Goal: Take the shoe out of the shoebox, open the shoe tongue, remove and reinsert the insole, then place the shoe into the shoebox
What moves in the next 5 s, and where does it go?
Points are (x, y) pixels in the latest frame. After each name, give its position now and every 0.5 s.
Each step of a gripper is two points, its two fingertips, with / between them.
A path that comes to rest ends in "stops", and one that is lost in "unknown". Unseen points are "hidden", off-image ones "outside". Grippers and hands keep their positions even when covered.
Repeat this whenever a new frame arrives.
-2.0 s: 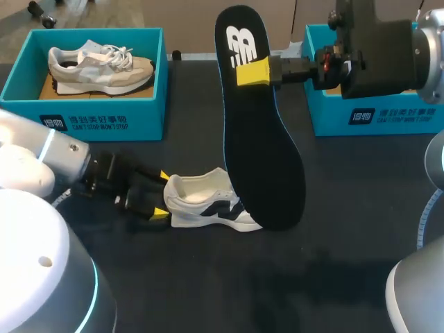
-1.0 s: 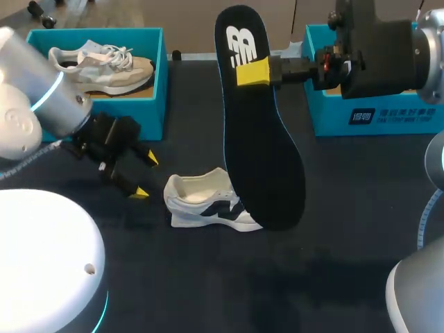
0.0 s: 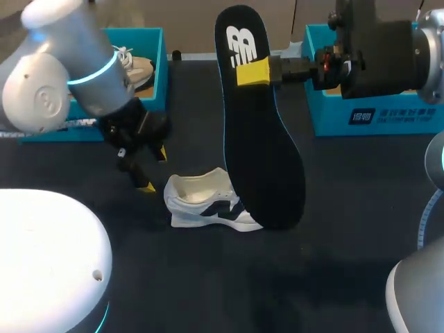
white sneaker with black side panel: (223, 203) (223, 203) (223, 203) (223, 203) (223, 203) (223, 203) (223, 203) (223, 203) (223, 203) (220, 198) (217, 193)
robot's left gripper: (161, 161)/(152, 190) (164, 159)/(156, 187) (185, 162)/(178, 191) (193, 165)/(188, 193) (195, 163)/(192, 191) (205, 158)/(205, 184) (213, 163)/(212, 188) (215, 176)/(214, 197) (215, 185)/(215, 189) (211, 183)/(210, 184) (213, 176)/(212, 177)

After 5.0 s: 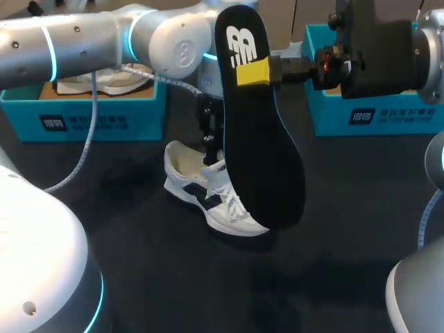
white sneaker with black side panel: (216, 192) (213, 190) (210, 192) (216, 189) (231, 189) (240, 193) (239, 199) (236, 205) stops
robot's left gripper: (213, 175)/(212, 176) (216, 172)/(215, 172) (213, 174)/(212, 174) (218, 170)/(217, 170) (242, 173)/(240, 172) (250, 182)/(249, 182) (249, 185)/(247, 184) (243, 189)/(242, 189) (250, 194)/(241, 191) (271, 174)/(236, 167) (274, 151)/(236, 148)

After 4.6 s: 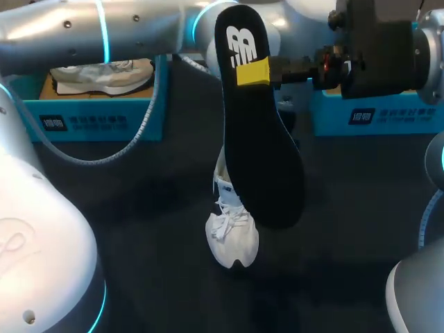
black and blue insole: (258, 125) (259, 123) (288, 98) (305, 93) (300, 92) (298, 83) (300, 78) (295, 75) (286, 76) (273, 81) (263, 84)
robot's left gripper: (271, 172)/(236, 165) (274, 147)/(236, 144) (275, 122)/(237, 127) (273, 95)/(238, 109) (263, 81)/(235, 102) (259, 81)/(233, 104) (262, 60)/(241, 87) (256, 61)/(243, 92) (248, 60)/(243, 94) (245, 58)/(242, 93) (251, 62)/(249, 93)
robot's right gripper: (237, 78)/(237, 79) (239, 76)/(239, 76) (282, 41)/(282, 41) (310, 35)/(310, 36) (306, 41)/(306, 42) (300, 30)/(301, 31) (304, 29)/(304, 30) (301, 25)/(301, 26) (287, 31)/(287, 33) (279, 44)/(279, 45) (267, 49)/(267, 50)

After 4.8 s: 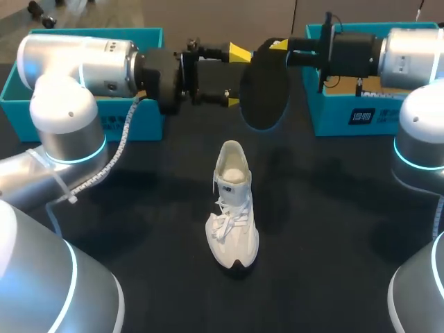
black and blue insole: (266, 84) (258, 84) (253, 85) (248, 86) (243, 87) (239, 90) (238, 89) (240, 92) (242, 93) (241, 92) (242, 96)
robot's left gripper: (250, 60)/(248, 94) (253, 71)/(252, 88) (255, 80)/(255, 82) (250, 81)/(250, 83) (239, 84)/(239, 87) (235, 87)/(235, 89) (234, 86)/(234, 89) (236, 89)/(236, 92) (238, 88)/(237, 92) (236, 85)/(236, 88) (238, 90)/(238, 92)
robot's right gripper: (271, 49)/(271, 50) (262, 49)/(262, 50) (259, 53)/(259, 55) (266, 36)/(265, 68) (287, 55)/(285, 92) (315, 60)/(308, 95) stops

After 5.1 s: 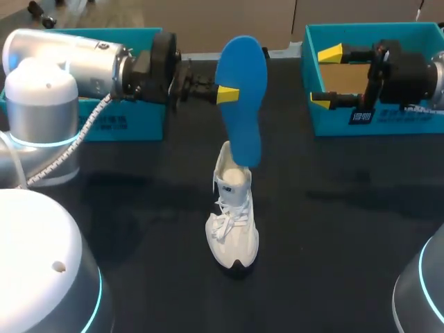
black and blue insole: (242, 97) (241, 105) (240, 113) stops
robot's right gripper: (317, 60)/(311, 95) (317, 60)/(311, 95) (317, 60)/(311, 95) (313, 63)/(312, 96) (295, 58)/(304, 92) (277, 61)/(298, 92) (261, 66)/(292, 94) (243, 64)/(283, 86) (231, 66)/(276, 81) (219, 69)/(267, 74) (214, 74)/(262, 74)

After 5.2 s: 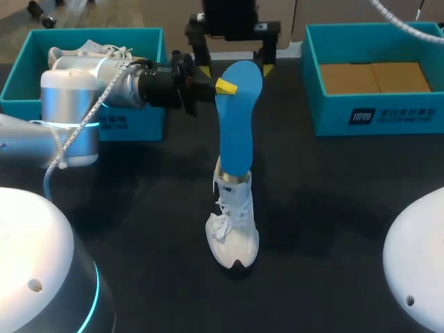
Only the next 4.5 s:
robot's right gripper: (213, 75)/(261, 74) (211, 75)/(259, 73) (213, 72)/(261, 74) (228, 71)/(276, 75) (247, 68)/(294, 77) (259, 65)/(304, 80) (263, 64)/(301, 83) (271, 69)/(301, 92) (277, 77)/(296, 103) (284, 86)/(292, 113)

